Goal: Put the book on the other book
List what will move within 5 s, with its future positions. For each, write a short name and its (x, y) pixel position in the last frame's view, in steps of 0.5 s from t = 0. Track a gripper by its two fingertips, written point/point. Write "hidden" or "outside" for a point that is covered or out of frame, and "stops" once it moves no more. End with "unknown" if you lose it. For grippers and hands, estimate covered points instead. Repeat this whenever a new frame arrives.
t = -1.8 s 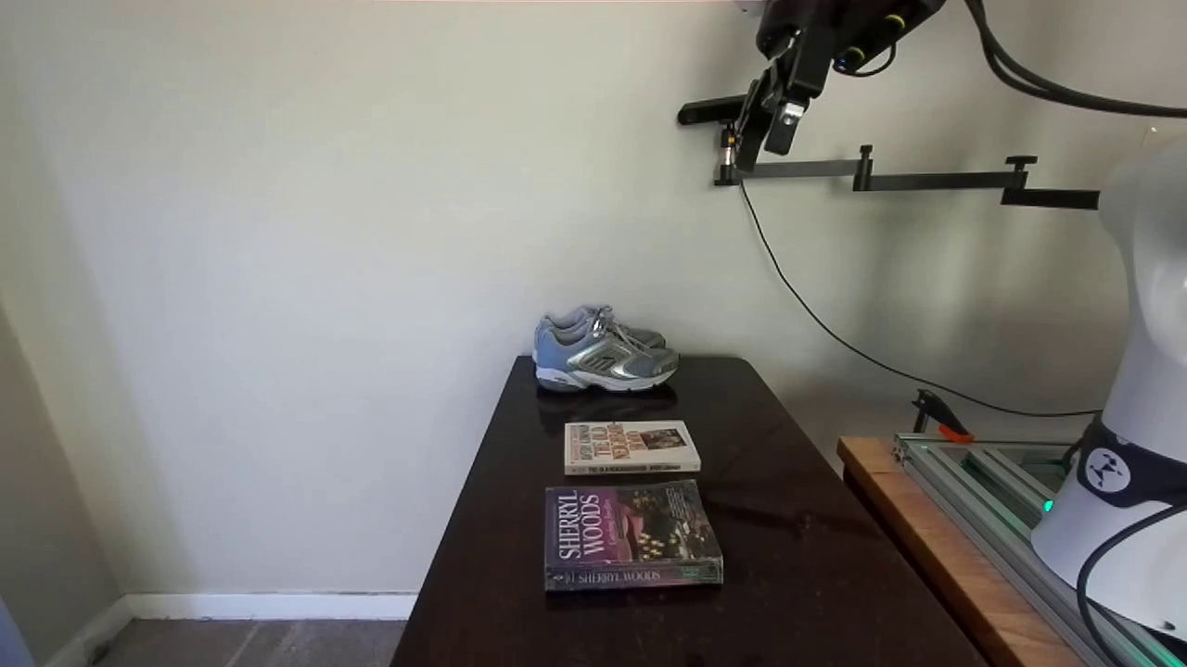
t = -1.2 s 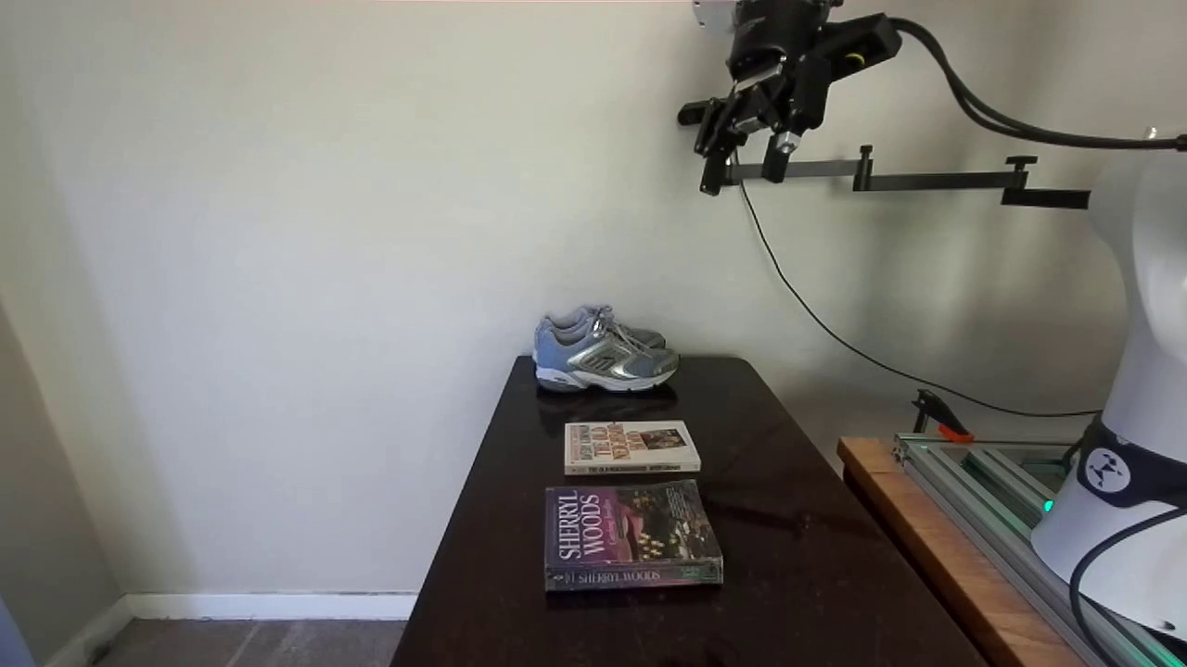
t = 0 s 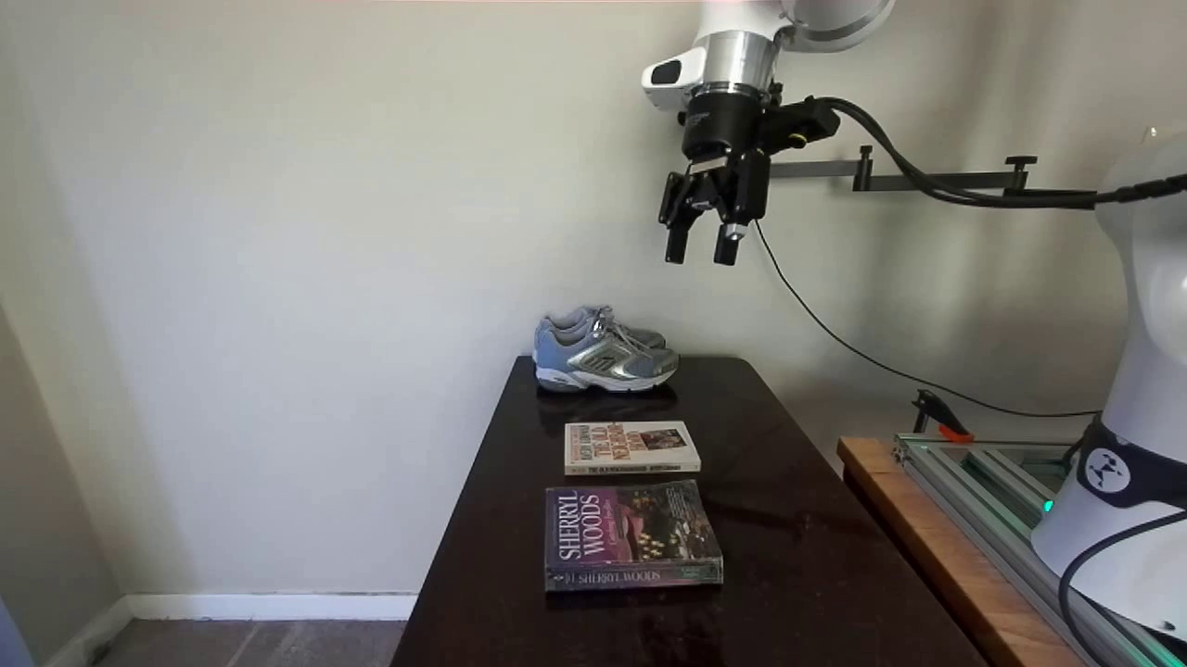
gripper: (676, 263)/(721, 265) (664, 295)/(695, 307) (657, 334)/(681, 354) (657, 347)/(681, 369) (651, 375)/(659, 405) (655, 406)/(658, 446) (648, 412)/(653, 454) (641, 421)/(645, 465) (638, 433)/(642, 470) (632, 438)/(633, 451) (629, 421)/(629, 444)

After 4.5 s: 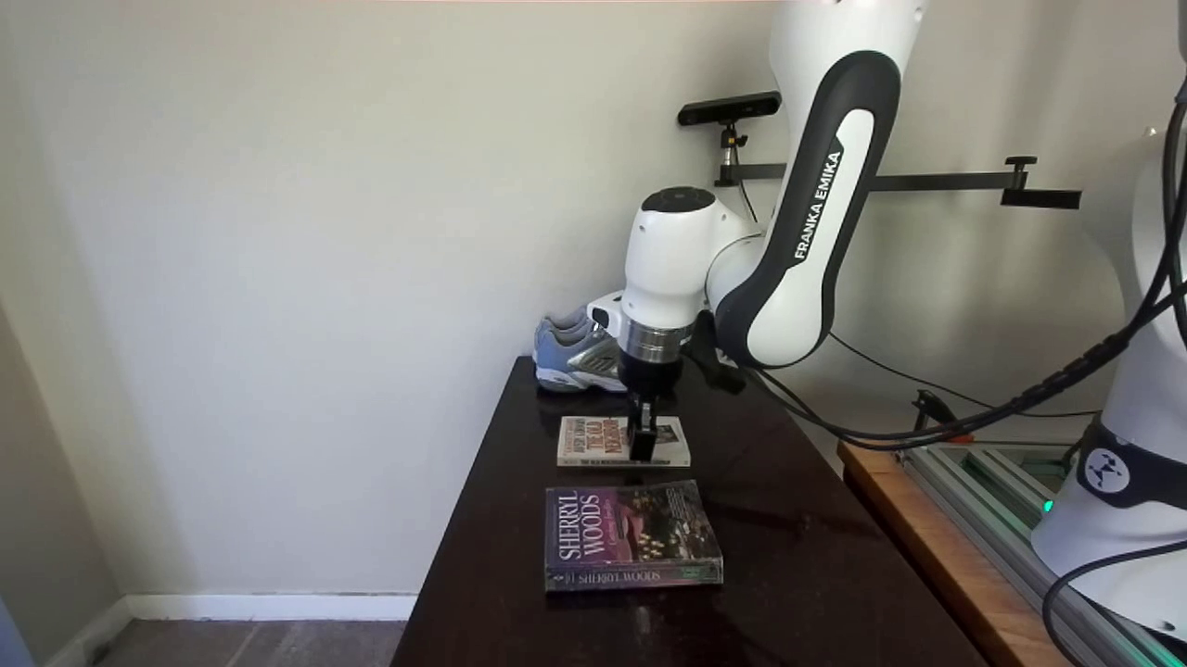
gripper: (632, 438)/(633, 453) (630, 424)/(630, 445) (636, 392)/(632, 430) (645, 406)/(638, 441) (641, 412)/(637, 442) (647, 404)/(647, 430) (652, 416)/(653, 441) (650, 423)/(651, 445) (646, 422)/(647, 442) (640, 423)/(640, 435) (636, 425)/(635, 430)

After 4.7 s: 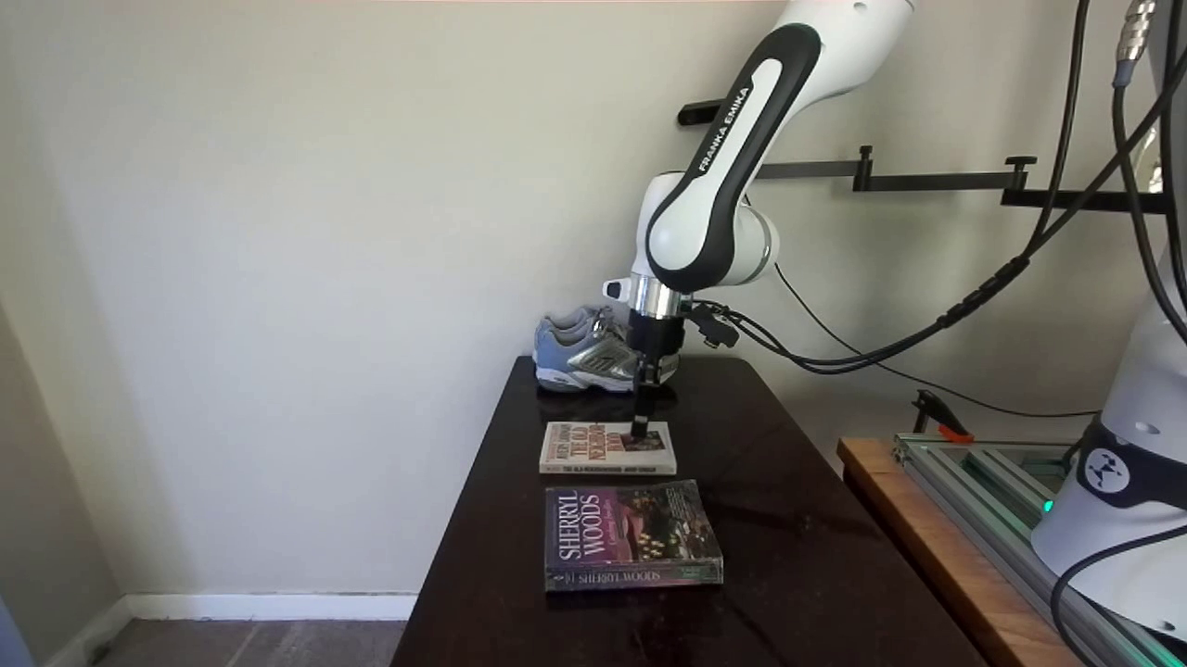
white paperback book: (608, 448) (603, 451) (597, 454) (584, 443) (571, 432) (570, 418) (582, 404) (583, 392) (592, 402) (603, 415) (633, 464)
gripper: (639, 423)/(639, 435) (633, 425)/(633, 428) (628, 424)/(628, 425) (617, 416)/(617, 417) (599, 392)/(599, 393) (591, 364)/(591, 365) (588, 343)/(588, 344) (580, 326)/(580, 327) (586, 332)/(586, 332) (602, 338)/(602, 339) (638, 385)/(638, 386)

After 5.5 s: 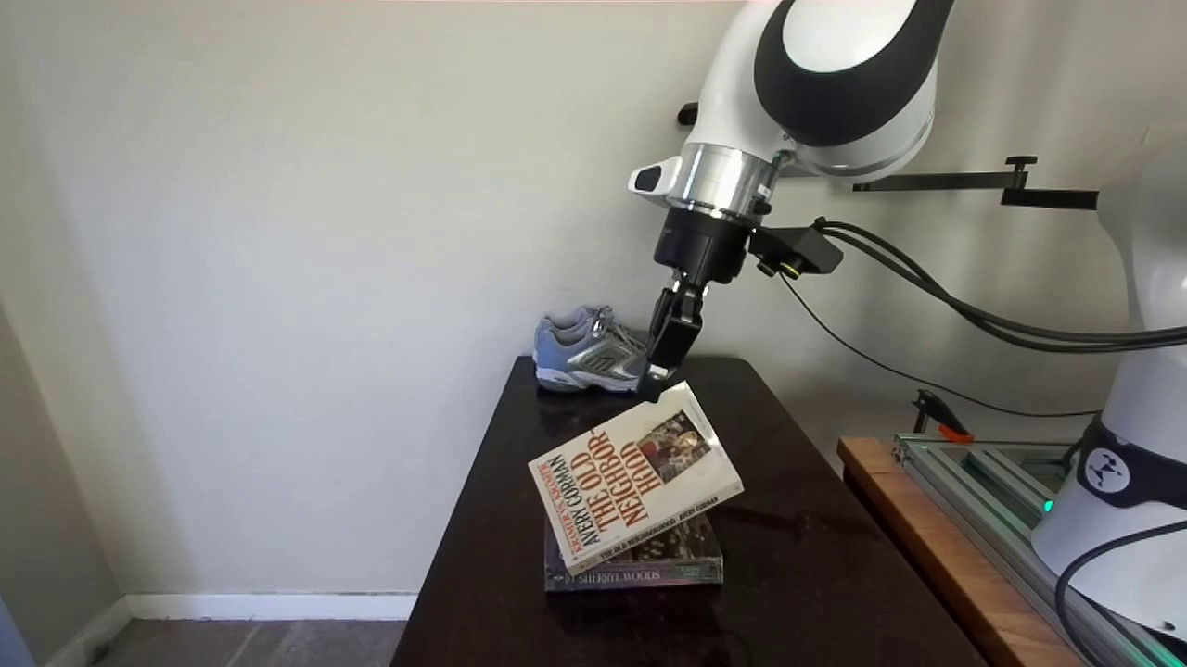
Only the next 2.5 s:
white paperback book: (636, 480) (634, 497) (629, 510) (631, 522) stops
gripper: (646, 397)/(646, 398) (652, 421)/(652, 422) (655, 439)/(655, 440) (651, 434)/(650, 447) (658, 403)/(660, 432) (698, 364)/(714, 392)

